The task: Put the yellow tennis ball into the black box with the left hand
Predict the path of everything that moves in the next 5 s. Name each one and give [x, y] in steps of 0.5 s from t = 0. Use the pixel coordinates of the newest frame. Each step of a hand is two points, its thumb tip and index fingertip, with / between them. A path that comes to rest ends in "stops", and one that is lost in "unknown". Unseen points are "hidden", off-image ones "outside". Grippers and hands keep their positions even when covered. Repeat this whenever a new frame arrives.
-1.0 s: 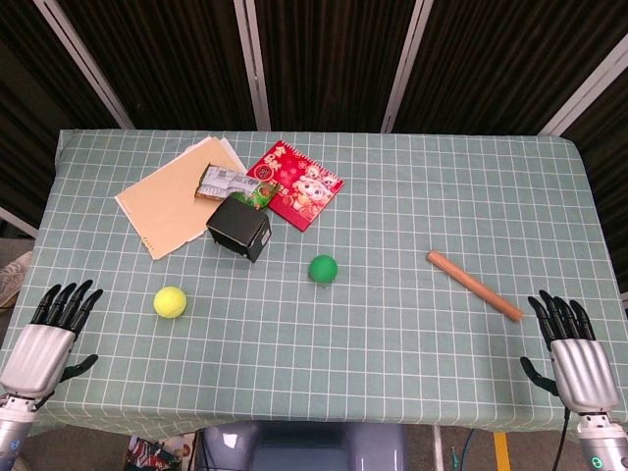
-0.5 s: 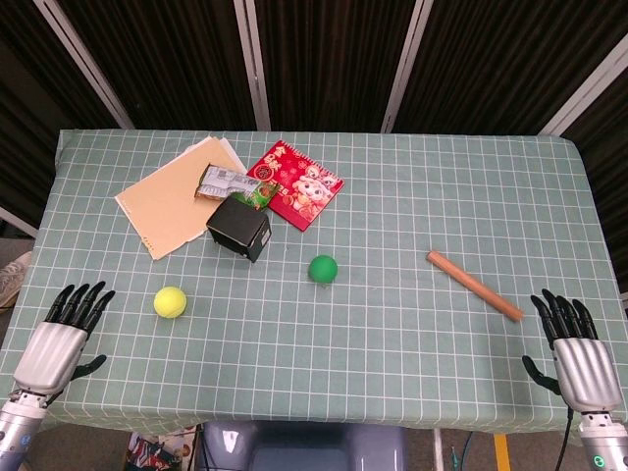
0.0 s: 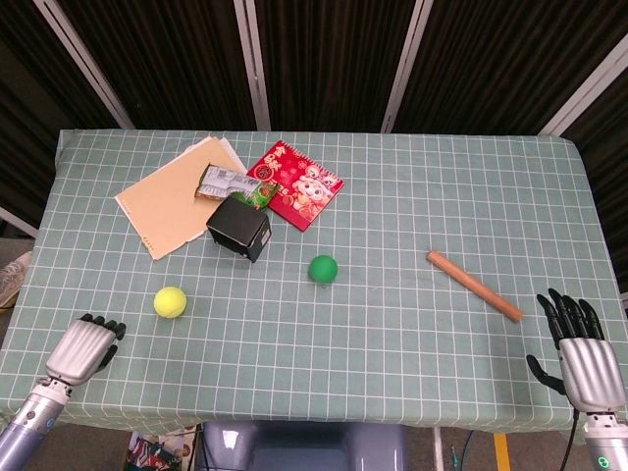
yellow tennis ball: [170, 302] [170, 302] [174, 297] [184, 282] [195, 270] [203, 264] [209, 255] [230, 243] [237, 240] [239, 235] hidden
left robot hand: [116, 346]/[122, 334] [129, 340]/[138, 323] [150, 330]/[161, 312] [164, 318]/[177, 299] [175, 308]/[189, 287] [181, 302]/[197, 279] [190, 298]/[208, 272] [196, 293]/[217, 265] [206, 289]/[229, 256] [215, 286]/[241, 250] [210, 294]/[235, 256]
right robot hand: [528, 355]/[539, 295] [532, 355]/[543, 294] [540, 352]/[554, 291] [546, 350]/[563, 288] [549, 349]/[566, 287] [551, 348]/[570, 287] stops

